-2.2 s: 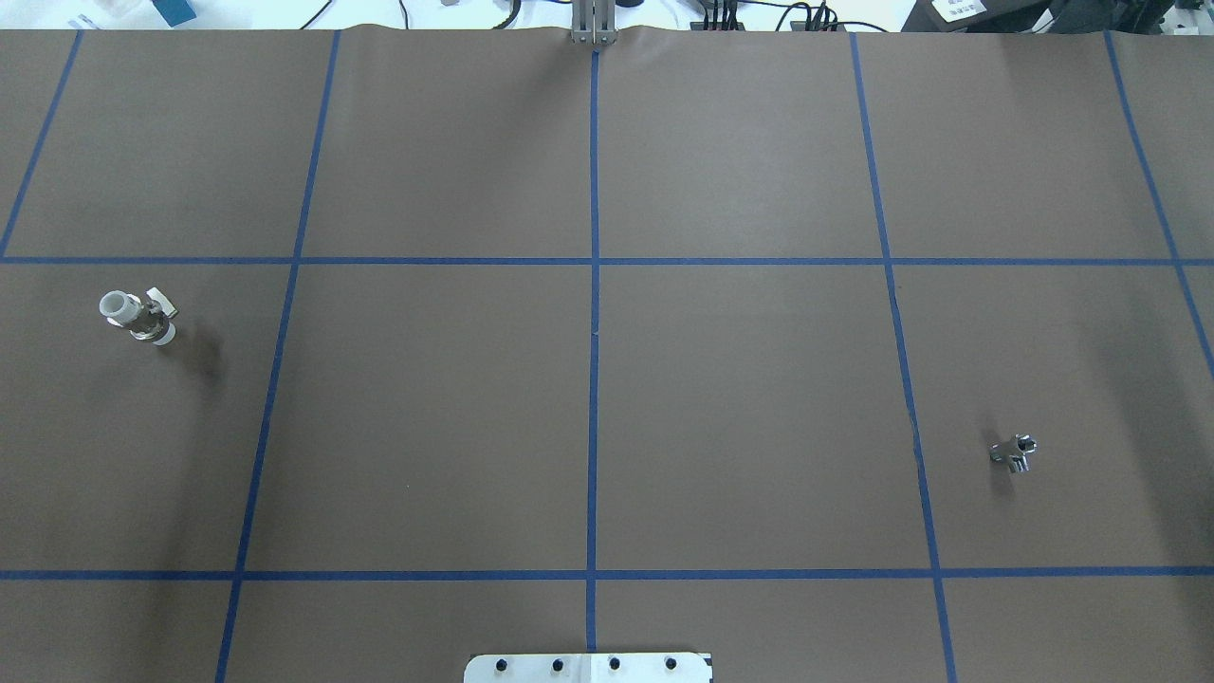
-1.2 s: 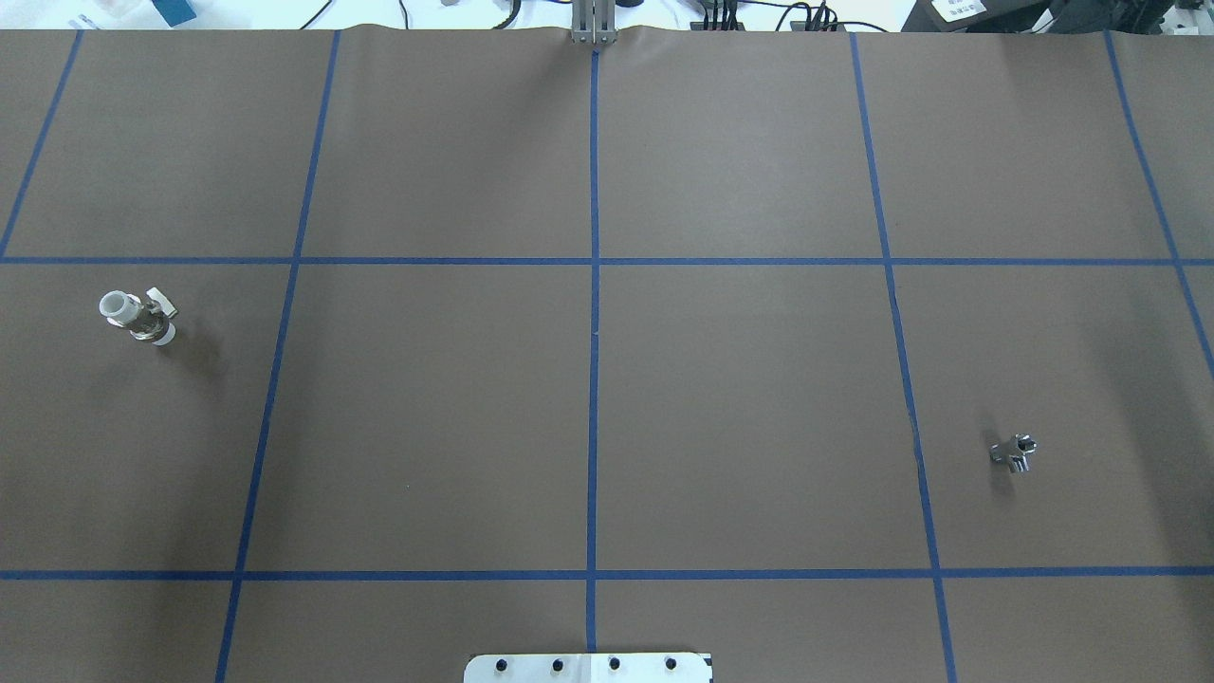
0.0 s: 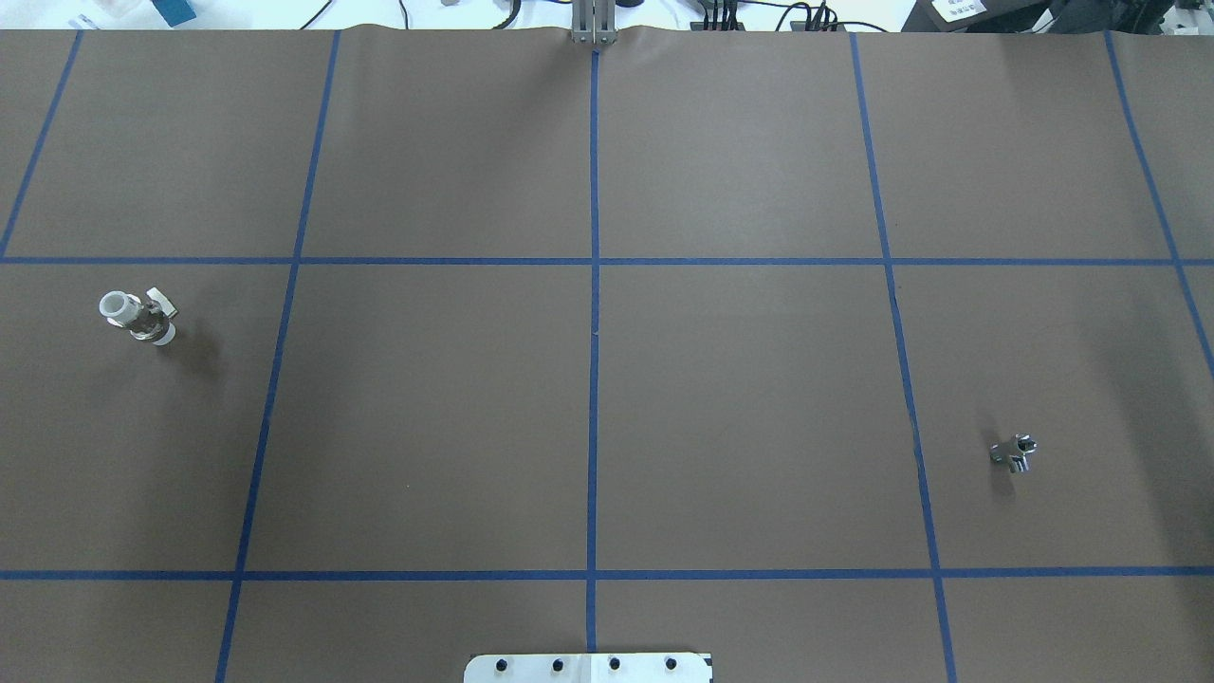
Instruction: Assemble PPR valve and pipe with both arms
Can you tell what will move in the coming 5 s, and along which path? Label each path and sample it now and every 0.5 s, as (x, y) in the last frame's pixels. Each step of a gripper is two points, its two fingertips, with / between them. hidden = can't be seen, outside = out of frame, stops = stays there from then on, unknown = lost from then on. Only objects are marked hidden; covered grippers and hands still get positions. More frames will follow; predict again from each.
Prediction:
white PPR valve: (139, 317) (139, 317) (139, 317) (139, 317) (139, 317) (139, 317) (139, 317) (224, 319) (316, 320) (407, 322) (533, 316)
robot's left gripper: outside outside/(30, 256) (41, 275)/(110, 291) (72, 297)/(140, 315) (92, 305)/(159, 323) (106, 303)/(168, 322) (121, 313)/(153, 322) (136, 303)/(167, 313) (219, 278)/(252, 284) (380, 312)/(414, 311) (521, 317)/(555, 310)

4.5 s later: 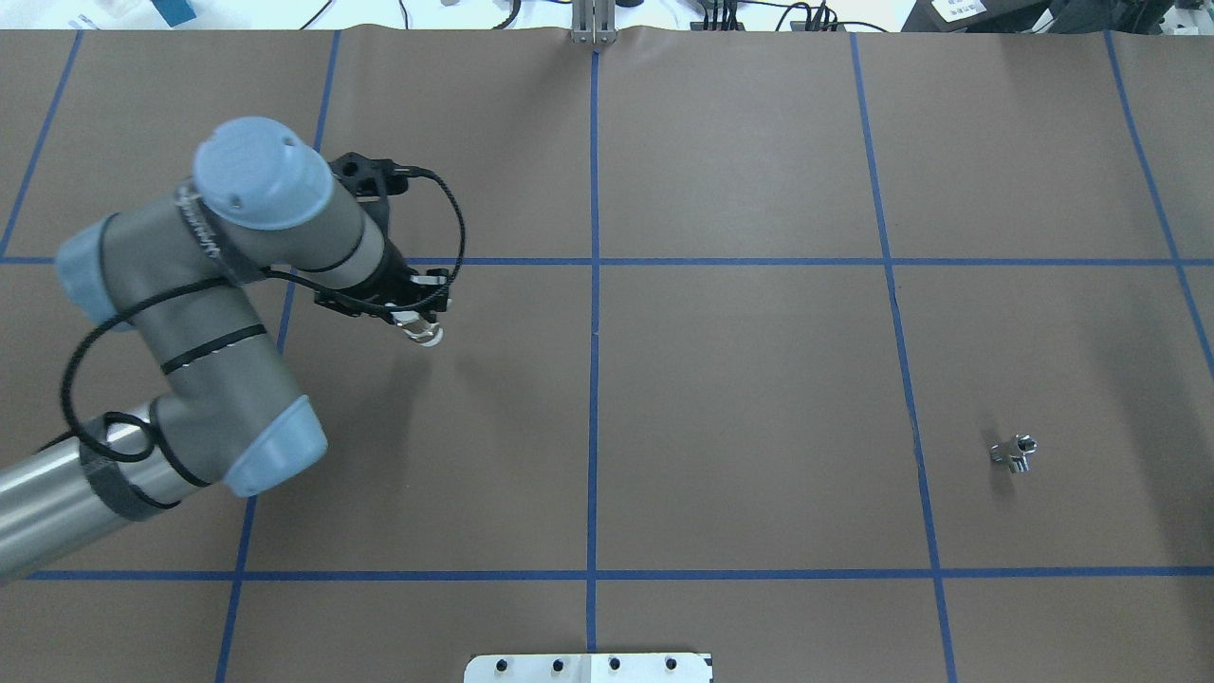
white PPR valve: (415, 323) (545, 316) (575, 323) (595, 332) stops
robot's left gripper: (395, 315)/(430, 314) (531, 316)/(565, 308) (572, 320)/(605, 311) (576, 332)/(611, 324) (562, 329)/(633, 316) (494, 297)/(573, 293) (278, 243)/(366, 258) (14, 167)/(102, 202) outside outside outside
robot's right gripper: outside outside outside outside outside outside outside outside outside outside (1153, 343)/outside

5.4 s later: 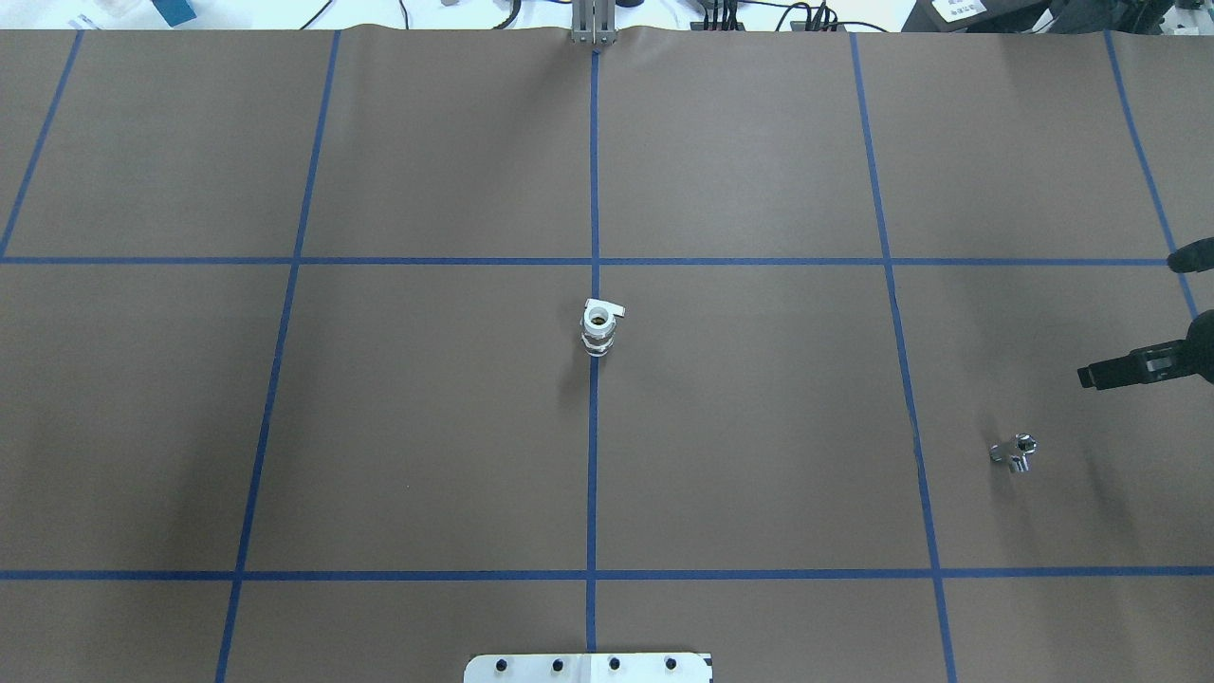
small chrome pipe fitting: (1015, 452) (1015, 452) (1015, 452) (1015, 452) (1015, 452) (1010, 450) (986, 419) (886, 345) (777, 286) (674, 288) (616, 302)
robot's right gripper: (1080, 379)/(1147, 363) (1011, 416)/(1078, 402) (988, 438)/(1048, 425) (987, 446)/(1035, 435) (995, 451)/(1037, 441) (1002, 449)/(1024, 444) (979, 418)/(1000, 414) (870, 327)/(893, 324) (759, 277)/(785, 276) (650, 285)/(676, 286) (582, 293)/(608, 295)

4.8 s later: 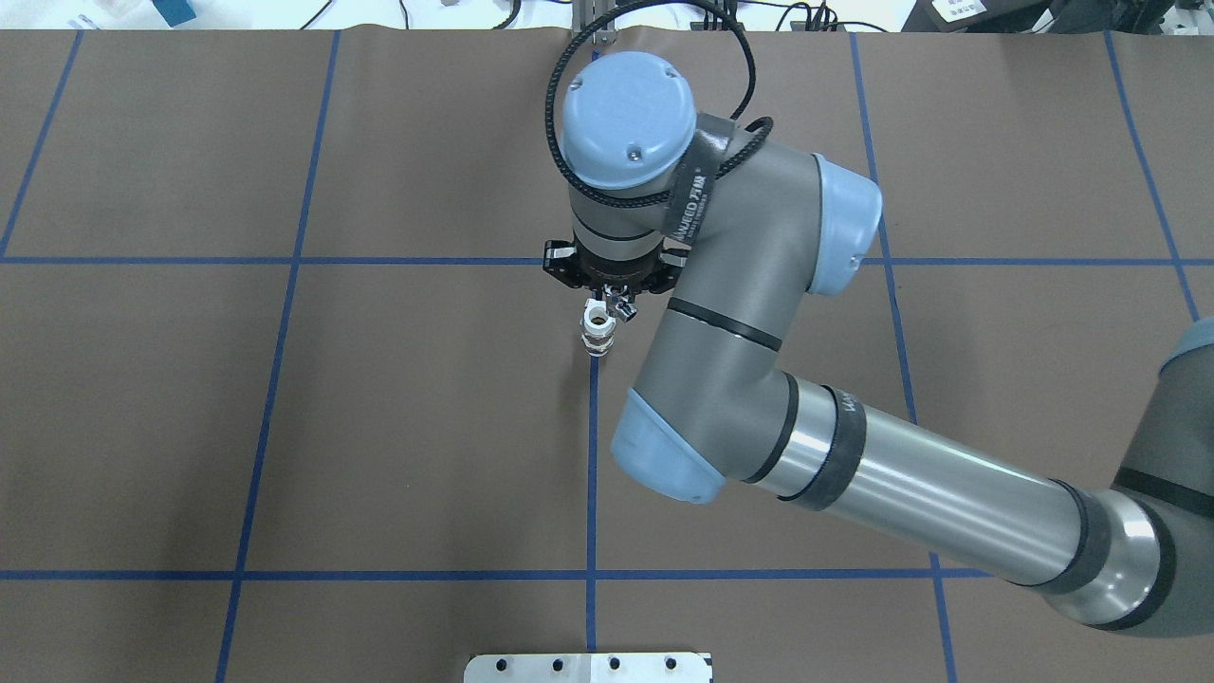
robot's right gripper: (599, 294)/(626, 295) (578, 292)/(603, 294) (583, 290)/(609, 292) (581, 297)/(607, 298) (581, 301)/(607, 302) (585, 303)/(610, 304) (590, 306)/(615, 306) (586, 308)/(611, 309) (571, 309)/(624, 310) (565, 274)/(644, 274) (668, 186)/(749, 183)

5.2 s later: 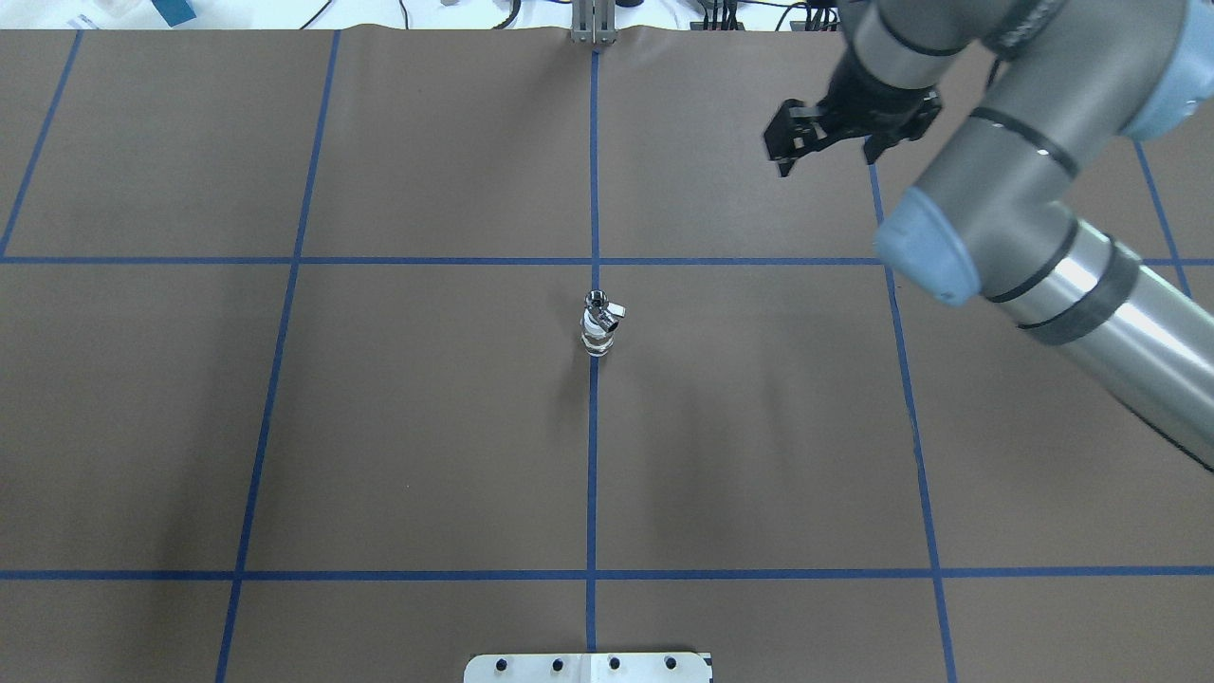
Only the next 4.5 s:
robot's right gripper: (779, 171)/(857, 160) (1009, 163)/(1080, 138) outside outside outside outside outside stops

